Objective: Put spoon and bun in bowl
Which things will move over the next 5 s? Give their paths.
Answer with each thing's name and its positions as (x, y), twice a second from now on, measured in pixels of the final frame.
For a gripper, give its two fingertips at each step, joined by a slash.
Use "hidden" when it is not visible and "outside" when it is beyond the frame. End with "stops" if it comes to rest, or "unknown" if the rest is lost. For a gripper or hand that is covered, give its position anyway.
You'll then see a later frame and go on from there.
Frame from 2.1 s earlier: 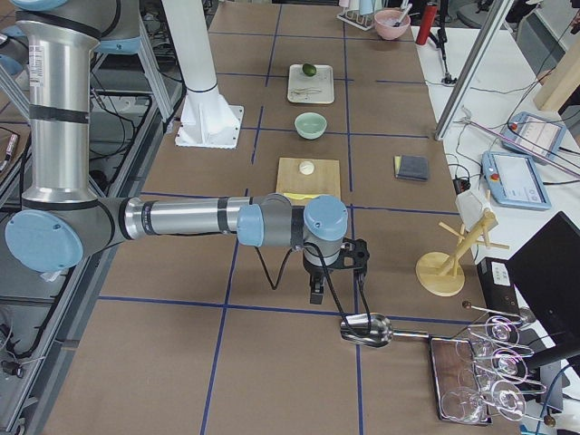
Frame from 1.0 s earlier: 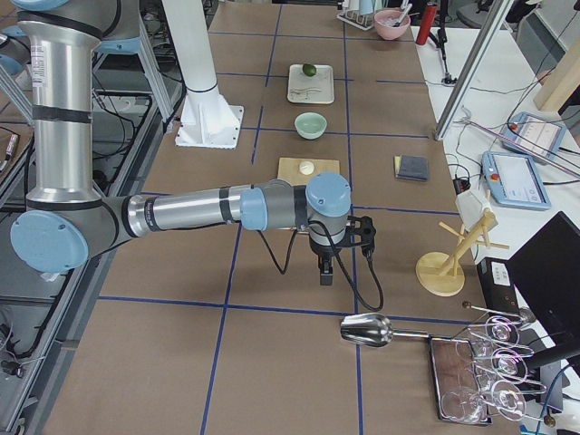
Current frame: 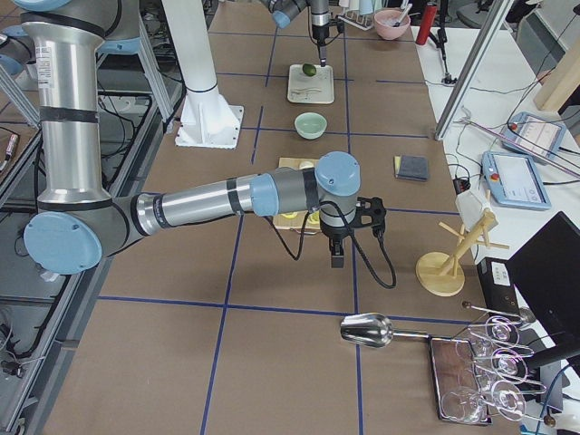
white spoon: (306, 92) (306, 92) (306, 92) (306, 92) (308, 90) (314, 87) (319, 84) (324, 86) (324, 95) hidden hidden
left gripper (near arm): (337, 267)/(337, 262) (339, 235)/(339, 230) (339, 216)/(339, 210) (338, 198)/(338, 193) (335, 184)/(335, 179) (328, 177)/(328, 172) (321, 169)/(321, 164) (315, 166)/(315, 160) (313, 170)/(313, 164) stops
right gripper (far arm): (323, 66)/(323, 63) (318, 83)/(318, 80) (315, 88)/(315, 84) (312, 91)/(312, 88) (313, 91)/(313, 88) (318, 87)/(318, 85) (323, 83)/(323, 81) (327, 85)/(327, 83) (325, 98)/(325, 96) (322, 104)/(322, 102) (323, 108)/(323, 105)

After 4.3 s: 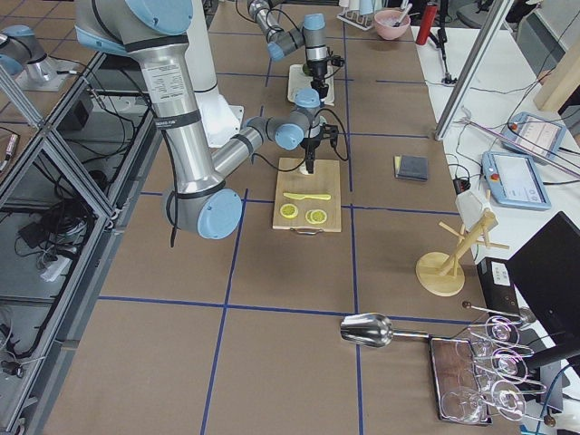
white round bun: (306, 168) (307, 167) (307, 166) (308, 162) (314, 150) (320, 137) (317, 126) (314, 115) (310, 120) (306, 123) (306, 123)
left gripper (near arm): (310, 173)/(310, 166) (310, 171)/(310, 164) (310, 168)/(310, 162) (311, 163)/(311, 158) (317, 151)/(317, 145) (322, 138)/(322, 133) (320, 126)/(320, 121) (318, 114)/(318, 110) (319, 118)/(319, 113) (326, 124)/(326, 119) (339, 158)/(341, 153)
right gripper (far arm): (322, 103)/(322, 101) (322, 107)/(322, 104) (323, 110)/(323, 107) (324, 109)/(324, 106) (327, 97)/(327, 94) (330, 86)/(330, 82) (336, 72)/(336, 68) (343, 58)/(343, 54) (348, 45)/(348, 41) (352, 29)/(352, 25) (352, 18)/(352, 15)

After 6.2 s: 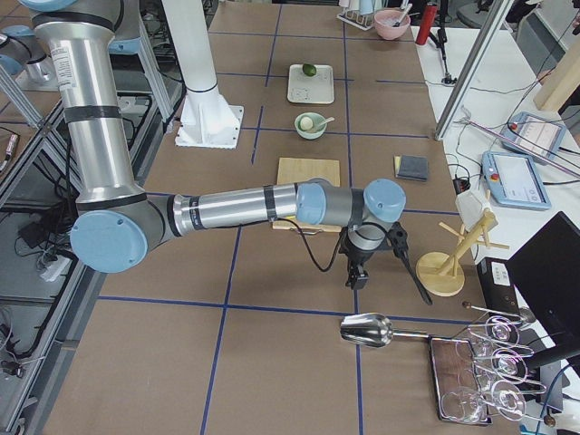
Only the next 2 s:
left gripper (near arm): (353, 289)/(359, 285) (341, 318)/(345, 312) (337, 330)/(339, 323) stops

